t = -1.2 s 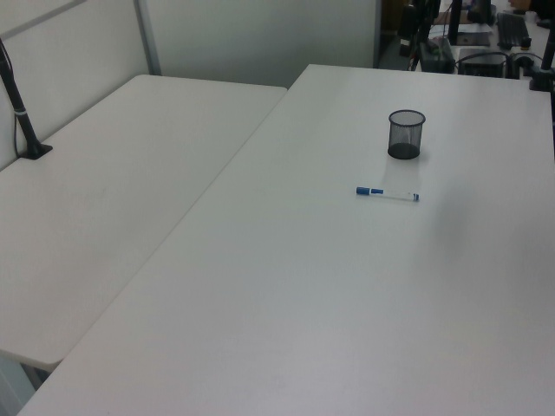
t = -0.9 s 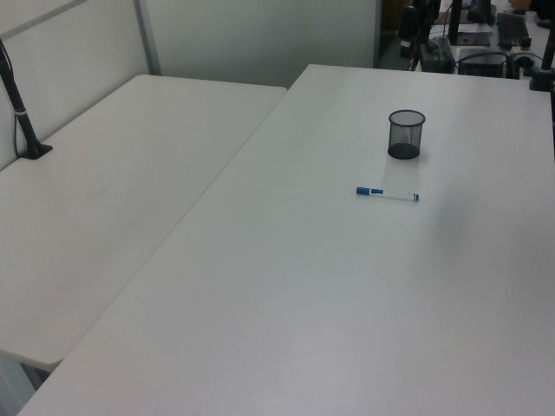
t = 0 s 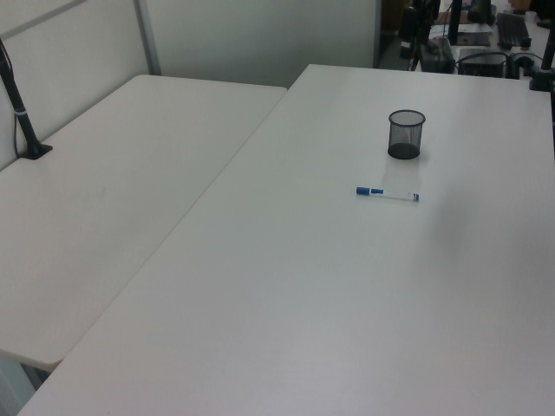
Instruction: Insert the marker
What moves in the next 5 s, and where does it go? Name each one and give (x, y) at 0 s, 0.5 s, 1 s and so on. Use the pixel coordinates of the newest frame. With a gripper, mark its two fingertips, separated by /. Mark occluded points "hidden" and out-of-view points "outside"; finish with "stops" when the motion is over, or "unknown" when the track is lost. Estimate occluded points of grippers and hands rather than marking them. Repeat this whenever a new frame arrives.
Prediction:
blue and white marker: (388, 194) (388, 194) (388, 194) (388, 194) (388, 194) (386, 195) (378, 142) (393, 73) (394, 87) (395, 103) (397, 119)
gripper: (421, 44)/(405, 58) (414, 64)/(408, 80) (396, 117)/(388, 135) (379, 153)/(370, 173) (373, 181)/(364, 199) (365, 190)/(362, 194) (358, 130)/(354, 134) (376, 58)/(372, 61) (380, 73)/(376, 76) (381, 89)/(378, 92) (382, 98)/(376, 104)

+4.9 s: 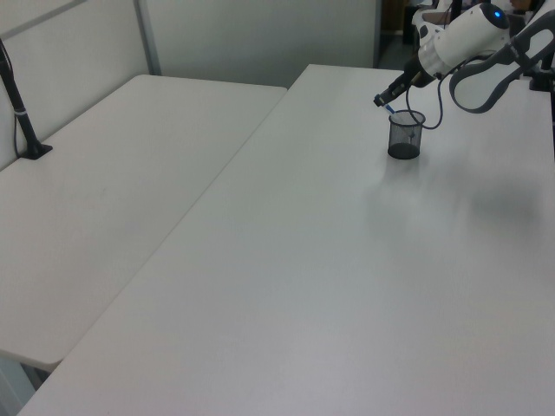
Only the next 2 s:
blue and white marker: (396, 117) (402, 129) stops
gripper: (381, 99)/(376, 104) (390, 81)/(374, 91) (399, 52)/(378, 64) (420, 52)/(396, 66) (420, 59)/(400, 73)

